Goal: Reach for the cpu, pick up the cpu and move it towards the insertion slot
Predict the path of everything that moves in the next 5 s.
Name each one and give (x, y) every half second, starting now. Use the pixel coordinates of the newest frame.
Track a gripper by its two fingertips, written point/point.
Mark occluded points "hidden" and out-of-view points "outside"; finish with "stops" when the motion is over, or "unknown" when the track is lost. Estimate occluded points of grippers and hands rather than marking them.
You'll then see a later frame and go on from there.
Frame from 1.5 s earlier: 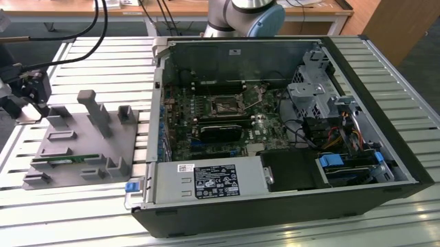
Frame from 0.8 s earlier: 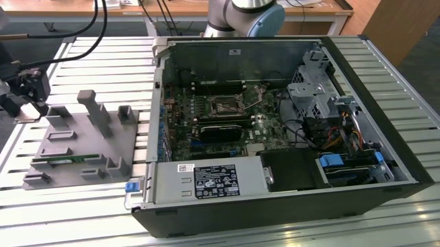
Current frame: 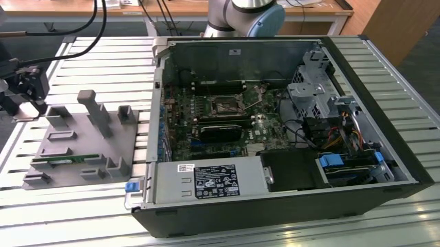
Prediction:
square silver CPU: (26, 111) (25, 111) (25, 110) (24, 110) (24, 109) (23, 108) (22, 108) (21, 107) (20, 106) stops
gripper: (45, 109)/(20, 110) (44, 108)/(19, 109) (44, 108)/(19, 109) (43, 107)/(18, 108) (43, 106)/(18, 108) (42, 106)/(17, 107) (42, 105)/(16, 106) (41, 104)/(15, 105) (40, 103)/(14, 104) stops

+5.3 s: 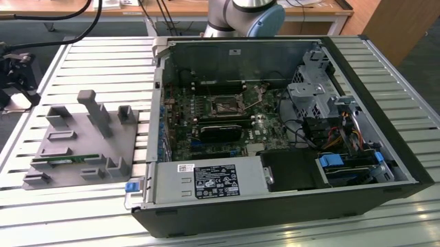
square silver CPU: (16, 104) (15, 103) (14, 101) (12, 100) (11, 99) (9, 96) (6, 93) (4, 90) (1, 88) (0, 86) (0, 82)
gripper: (38, 100)/(12, 102) (37, 99)/(11, 100) (36, 98)/(10, 100) (35, 97)/(9, 98) (34, 96)/(8, 97) (32, 93)/(5, 94) (29, 90)/(2, 91) (27, 87)/outside (25, 85)/outside (24, 83)/outside (21, 79)/outside

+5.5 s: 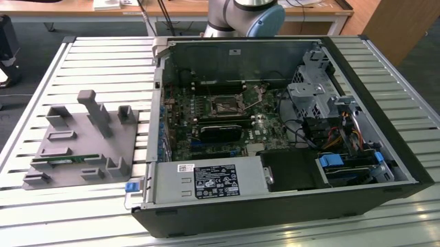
square silver CPU: (0, 76) hidden hidden hidden (0, 64) (0, 64) (1, 64) (5, 64) (9, 64) (11, 64) (14, 64)
gripper: (15, 73)/outside (11, 68)/outside (6, 63)/outside (7, 61)/outside (11, 61)/outside (16, 61)/outside (21, 61)/outside (27, 61)/outside (31, 61)/outside (33, 61)/(3, 61) (36, 61)/(6, 61)

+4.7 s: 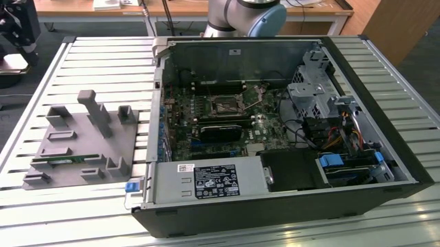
square silver CPU: (12, 64) (15, 64) (18, 64) (22, 64) (27, 63) (31, 63) (35, 63) (38, 63) (41, 63) (48, 63) (54, 63)
gripper: (35, 61)/(4, 61) (38, 61)/(7, 61) (41, 60)/(10, 61) (44, 60)/(14, 61) (51, 60)/(20, 61) (54, 60)/(24, 61) (57, 60)/(27, 61) (60, 60)/(30, 61) (62, 60)/(32, 61) (66, 60)/(36, 61) (74, 60)/(45, 60)

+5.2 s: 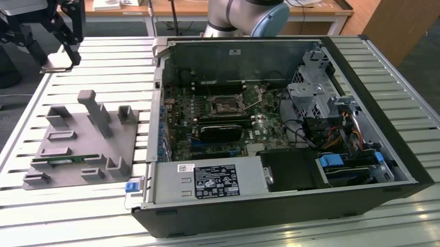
square silver CPU: (57, 62) (65, 62) (71, 62) (75, 62) (80, 62) (84, 62) (89, 62) (93, 62) (98, 62) (103, 62) (109, 61)
gripper: (78, 59)/(48, 60) (86, 59)/(57, 60) (91, 59)/(63, 60) (96, 59)/(67, 60) (99, 59)/(71, 60) (104, 59)/(75, 60) (108, 59)/(80, 59) (113, 59)/(85, 59) (117, 58)/(89, 59) (122, 58)/(94, 59) (127, 58)/(99, 59)

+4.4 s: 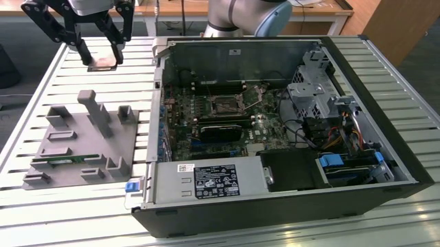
square silver CPU: (102, 62) (108, 61) (113, 61) (117, 61) (122, 61) (126, 60) (132, 60) (138, 60) (144, 59) (150, 58) (155, 56)
gripper: (121, 58)/(93, 59) (126, 58)/(98, 59) (131, 58)/(103, 59) (135, 58)/(108, 59) (139, 58)/(112, 59) (143, 58)/(116, 59) (148, 58)/(121, 58) (155, 57)/(128, 58) (161, 57)/(134, 58) (166, 56)/(140, 57) (170, 54)/(144, 55)

